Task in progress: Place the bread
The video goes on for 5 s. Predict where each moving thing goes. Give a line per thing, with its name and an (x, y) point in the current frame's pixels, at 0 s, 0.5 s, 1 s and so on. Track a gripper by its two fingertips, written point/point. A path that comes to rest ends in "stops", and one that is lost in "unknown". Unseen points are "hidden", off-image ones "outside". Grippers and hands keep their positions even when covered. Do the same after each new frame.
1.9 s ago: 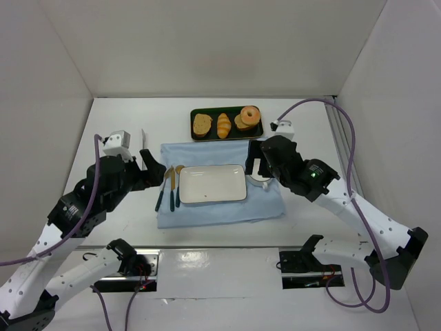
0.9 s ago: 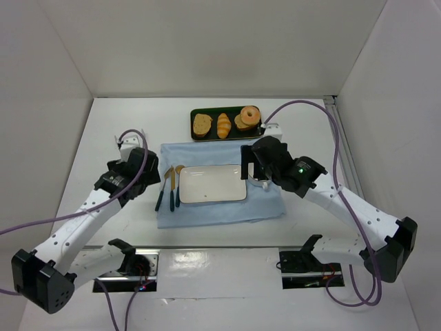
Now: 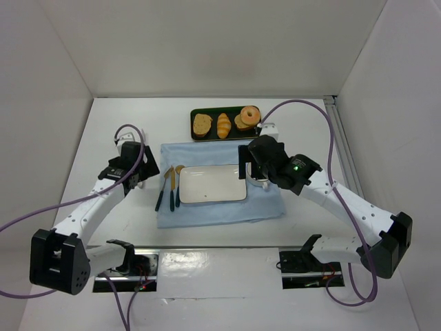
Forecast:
metal tongs: (136, 159) (136, 159) (136, 159) (136, 159) (136, 157) (136, 156) (137, 153) (145, 148) (166, 131) (201, 131) (218, 134)
robot's left gripper: (131, 176)/(153, 168) (132, 182)/(153, 174) (130, 180)/(150, 171) (131, 176)/(151, 169) (132, 172)/(150, 164) (130, 166)/(147, 159) (131, 164)/(146, 157) (138, 163)/(150, 158) (159, 133)/(172, 130) (198, 130)/(212, 131) (206, 142)/(220, 143)
robot's right gripper: (241, 169)/(267, 166) (238, 170)/(264, 167) (240, 168)/(266, 166) (244, 166)/(269, 164) (245, 165)/(271, 164) (246, 165)/(272, 164) (246, 165)/(272, 164) (245, 165)/(271, 164) (244, 163)/(269, 164) (247, 163)/(272, 163) (253, 157)/(279, 160)

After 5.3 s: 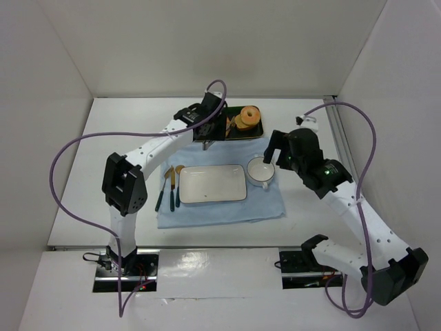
metal tongs: (219, 132) (218, 135) (216, 139) (217, 137) (216, 136) (203, 148) (200, 177) (195, 196) (191, 198) (176, 191) (152, 175)
striped golden bread roll: (223, 126) (225, 125) (225, 123) (226, 123) (226, 123) (216, 135) (218, 161) (214, 181) (214, 184) stops
robot's left gripper: (208, 136)/(222, 137) (209, 143)/(222, 144) (207, 145)/(219, 146) (208, 144)/(221, 145) (210, 143)/(218, 144) (193, 142)/(202, 142) (193, 180)/(202, 182) (188, 199)/(198, 201) (184, 202)/(199, 206) (168, 192)/(184, 192) (141, 185)/(158, 181)
robot's right gripper: (265, 152)/(290, 157) (275, 151)/(299, 157) (274, 151)/(298, 157) (273, 151)/(296, 158) (272, 151)/(295, 157) (264, 146)/(286, 152) (254, 121)/(275, 128) (251, 114)/(272, 121) (250, 116)/(270, 123) (247, 116)/(267, 123) (247, 123)/(267, 130)

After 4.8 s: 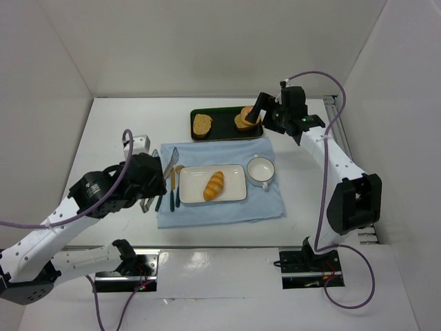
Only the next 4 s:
metal tongs: (157, 179) (146, 171) (143, 169) (140, 180) (137, 171) (137, 164) stops
robot's left gripper: (149, 184)/(166, 182) (136, 180)/(152, 175) (134, 177)/(149, 173) (134, 186)/(148, 182) (133, 175)/(146, 171) (130, 173)/(148, 166) (127, 154)/(149, 147) (146, 157)/(167, 151) (155, 162)/(176, 157)
robot's right gripper: (247, 118)/(266, 125) (248, 122)/(268, 129) (250, 122)/(270, 129) (253, 121)/(272, 129) (254, 124)/(273, 132) (255, 125)/(274, 133) (253, 126)/(272, 134) (246, 130)/(266, 139) (239, 134)/(260, 142)

